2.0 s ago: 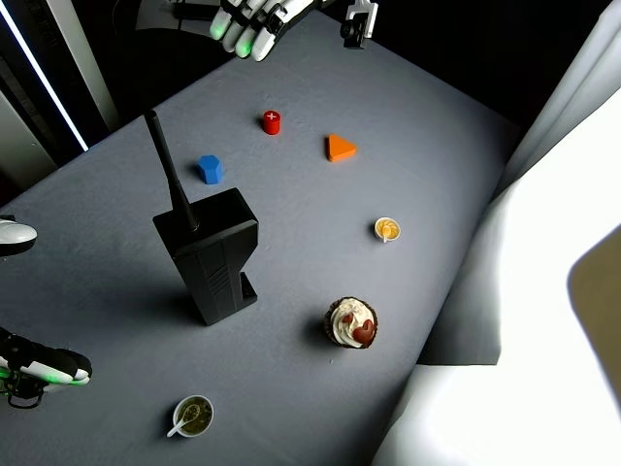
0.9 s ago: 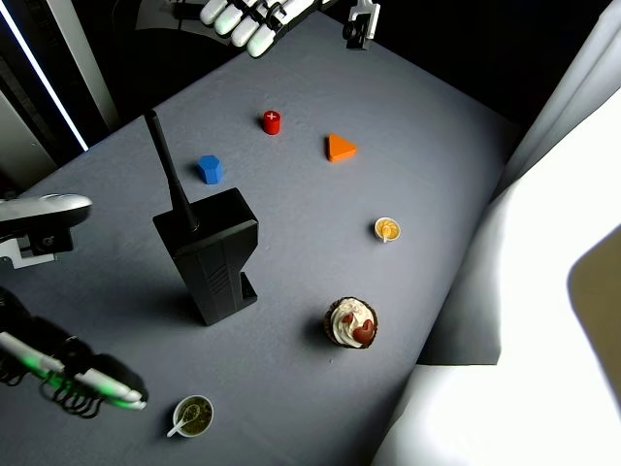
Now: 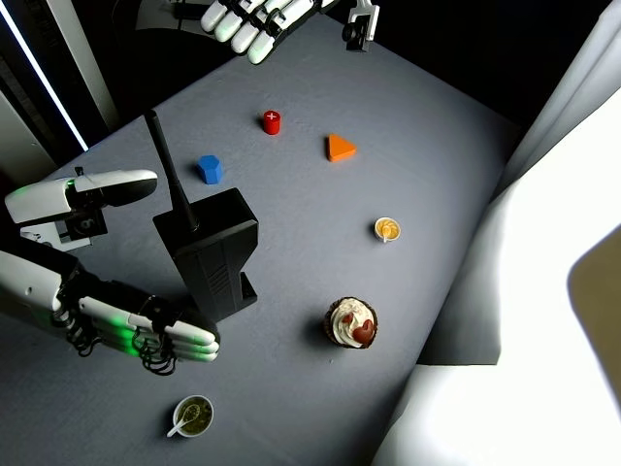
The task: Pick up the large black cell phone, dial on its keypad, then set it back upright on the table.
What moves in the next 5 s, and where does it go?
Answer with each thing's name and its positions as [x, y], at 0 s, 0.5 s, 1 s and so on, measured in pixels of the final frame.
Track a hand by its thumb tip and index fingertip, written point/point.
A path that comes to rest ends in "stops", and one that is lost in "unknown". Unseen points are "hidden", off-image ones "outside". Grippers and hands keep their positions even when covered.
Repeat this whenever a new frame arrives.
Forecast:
large black cell phone: [208, 247] [208, 247] [208, 247] [207, 234] [206, 221] [180, 167] [155, 111] [151, 96] [152, 98] stops
left robot hand: [156, 181]/[215, 336] [174, 177]/[236, 322] [186, 192]/[249, 321] [185, 190]/[253, 287] [185, 187]/[257, 253] [139, 134]/[240, 172] [96, 77]/[219, 93] [88, 64]/[214, 71] [90, 64]/[215, 73] [92, 65]/[216, 75] [95, 65]/[219, 74]
right robot hand: [232, 0]/[206, 28] [234, 0]/[209, 30] [238, 3]/[213, 37] [240, 8]/[215, 43] [243, 13]/[216, 49] [243, 13]/[212, 45] [248, 16]/[210, 47] [255, 27]/[213, 66] [261, 39]/[218, 90] [266, 51]/[222, 114] [270, 55]/[230, 115]

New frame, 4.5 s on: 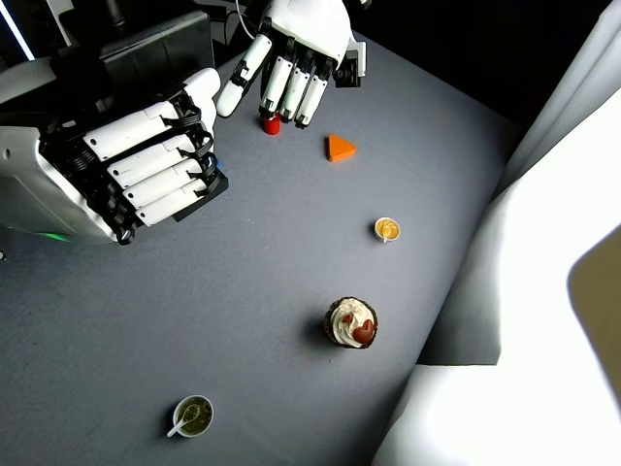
large black cell phone: [153, 100] [156, 100] [158, 100] [160, 100] [157, 120] [154, 141] [150, 161] [148, 200] [146, 239] [162, 248] [187, 249]
left robot hand: [92, 65]/[216, 75] [95, 65]/[219, 74] [99, 65]/[222, 73] [102, 65]/[224, 72] [100, 86]/[221, 97] [97, 108]/[218, 122] [95, 129]/[214, 148] [100, 171]/[209, 194] [104, 212]/[203, 241] [130, 224]/[217, 251] [152, 230]/[244, 253]
right robot hand: [266, 51]/[222, 114] [270, 55]/[230, 115] [275, 59]/[238, 117] [279, 63]/[246, 118] [267, 52]/[230, 97] [254, 40]/[213, 76] [241, 29]/[196, 54] [249, 51]/[221, 82] [257, 73]/[246, 109] [251, 78]/[241, 113] [239, 76]/[224, 113]

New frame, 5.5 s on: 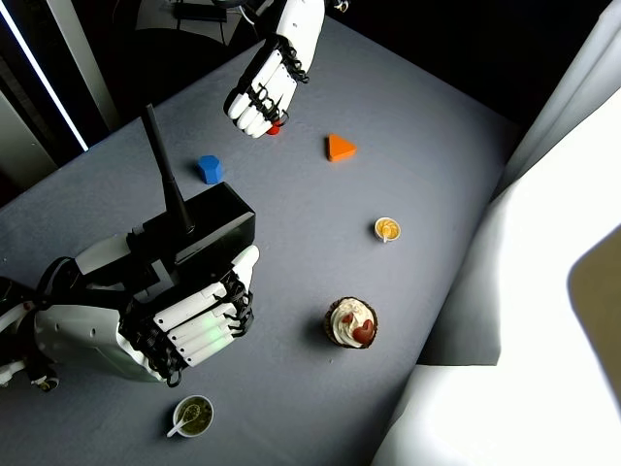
large black cell phone: [200, 247] [199, 246] [196, 247] [190, 249] [189, 249] [187, 251] [184, 253] [185, 256] stops
left robot hand: [163, 228]/[256, 249] [162, 227]/[255, 248] [160, 227]/[251, 248] [157, 228]/[245, 249] [155, 229]/[245, 250] [153, 230]/[243, 252] [151, 230]/[240, 253] [155, 224]/[250, 272] [162, 215]/[252, 295] [124, 201]/[218, 322] [42, 199]/[122, 340]
right robot hand: [244, 78]/[230, 115] [243, 78]/[229, 115] [242, 78]/[227, 116] [241, 78]/[225, 115] [238, 78]/[222, 115] [236, 77]/[219, 114] [234, 76]/[216, 113] [233, 76]/[216, 113] [229, 78]/[211, 114] stops

